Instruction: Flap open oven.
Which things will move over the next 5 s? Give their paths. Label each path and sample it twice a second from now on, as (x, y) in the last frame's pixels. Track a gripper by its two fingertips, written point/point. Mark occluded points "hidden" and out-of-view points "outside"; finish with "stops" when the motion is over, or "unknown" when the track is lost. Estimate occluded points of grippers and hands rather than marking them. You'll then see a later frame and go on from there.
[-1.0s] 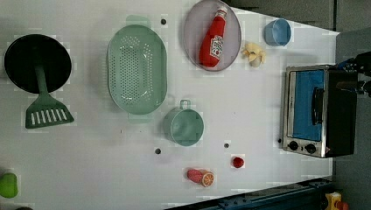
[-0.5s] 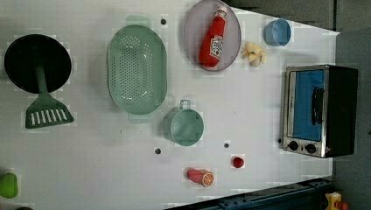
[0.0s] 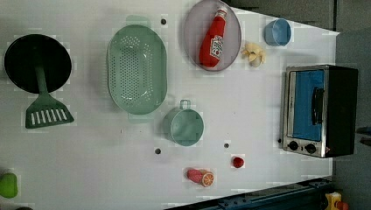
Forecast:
blue oven door with black handle: (308, 106) (308, 106) (308, 106) (308, 106) (308, 106) (308, 106) (307, 106) (304, 105) (295, 104) (284, 104) (277, 104)
robot gripper: (356, 130)/(360, 141) (332, 132)/(335, 136) (332, 116)/(333, 120) (329, 112)/(329, 116) (325, 111)/(325, 114) (321, 109)/(321, 112) (317, 106)/(317, 109) (307, 104)/(307, 107) (287, 103)/(287, 106) (268, 105)/(268, 109) (254, 105)/(255, 109)

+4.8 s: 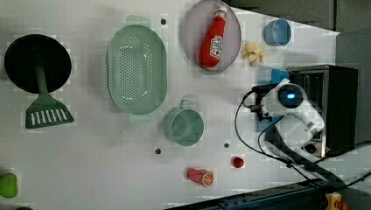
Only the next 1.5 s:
robot gripper: (256, 107)/(257, 110) (251, 103)/(252, 107) (254, 93)/(255, 98) (264, 83)/(264, 88)

